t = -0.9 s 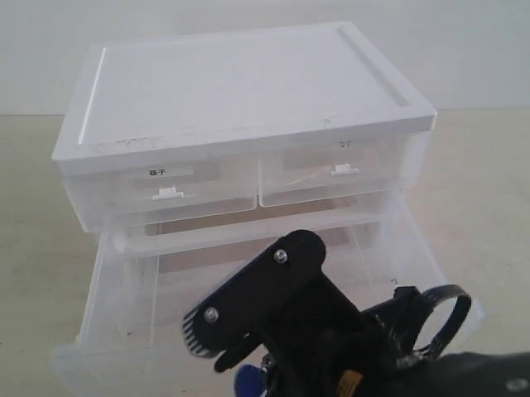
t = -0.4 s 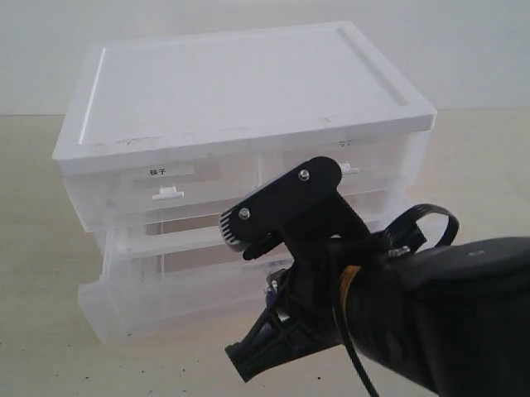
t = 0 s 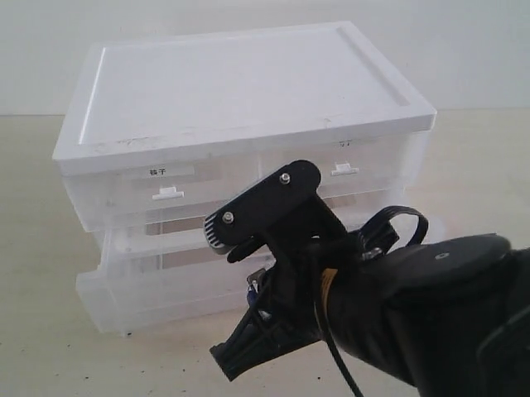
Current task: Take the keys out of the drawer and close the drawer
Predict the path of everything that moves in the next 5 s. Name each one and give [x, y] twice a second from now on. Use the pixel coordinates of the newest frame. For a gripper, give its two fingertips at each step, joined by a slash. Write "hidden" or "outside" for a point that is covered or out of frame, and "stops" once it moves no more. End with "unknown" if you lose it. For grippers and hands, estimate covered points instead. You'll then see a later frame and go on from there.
bunch of keys with blue fob: [261, 295] [257, 260] [254, 260] [250, 301] [255, 308] [244, 316] [250, 328] [262, 329] stops
wide translucent plastic drawer: [256, 243] [251, 215] [250, 211] stops
wide translucent plastic drawer with label: [255, 266] [255, 266] [255, 266] [255, 266] [253, 256] [251, 249] stops
robot's right gripper: [272, 280]/[275, 278] [265, 243]/[267, 241] [262, 246]/[264, 245] [243, 303]/[244, 302] [272, 268]/[273, 267] [237, 272]/[238, 272] [275, 258]/[276, 257] [266, 251]/[282, 239] [383, 98]/[383, 98] outside outside

